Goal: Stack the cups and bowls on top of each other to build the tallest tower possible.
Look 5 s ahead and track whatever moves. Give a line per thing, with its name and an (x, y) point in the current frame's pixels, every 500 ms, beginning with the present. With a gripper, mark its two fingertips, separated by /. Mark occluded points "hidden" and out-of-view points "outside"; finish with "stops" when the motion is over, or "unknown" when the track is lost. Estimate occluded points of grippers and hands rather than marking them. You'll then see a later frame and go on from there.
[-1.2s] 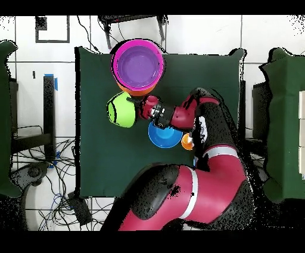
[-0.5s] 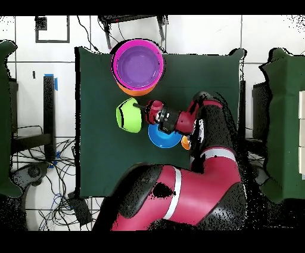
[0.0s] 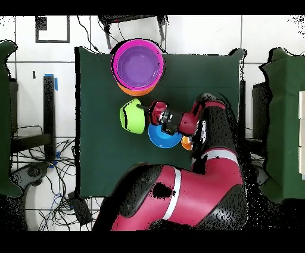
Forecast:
lime green bowl: (132, 116) (134, 116) (136, 115) (139, 115) (140, 118) (143, 123) (147, 133) (148, 145) (152, 159) (170, 191) (176, 200)
gripper: (139, 105)/(139, 105) (140, 105)/(140, 105) (142, 104)/(142, 104) (143, 103)/(143, 103) (145, 107)/(145, 107) (148, 112)/(148, 112) (150, 121)/(150, 121) (152, 134)/(152, 134) (153, 147)/(153, 147) (166, 170)/(166, 170) (174, 182)/(174, 182)

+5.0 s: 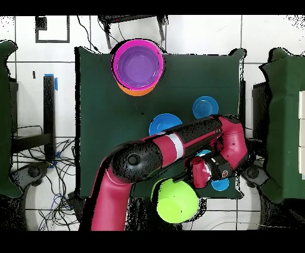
lime green bowl: (176, 200) (176, 207) (175, 209) (173, 209) (166, 207) (136, 168) (123, 162) (123, 161) (123, 160) (130, 157) (139, 153)
gripper: (174, 182)/(174, 182) (174, 188)/(174, 188) (174, 191)/(174, 191) (172, 190)/(172, 190) (169, 188)/(169, 188) (146, 157)/(146, 157) (133, 149)/(133, 149) (131, 148)/(131, 148) (130, 148)/(130, 148) (135, 144)/(135, 144) (146, 141)/(146, 141)

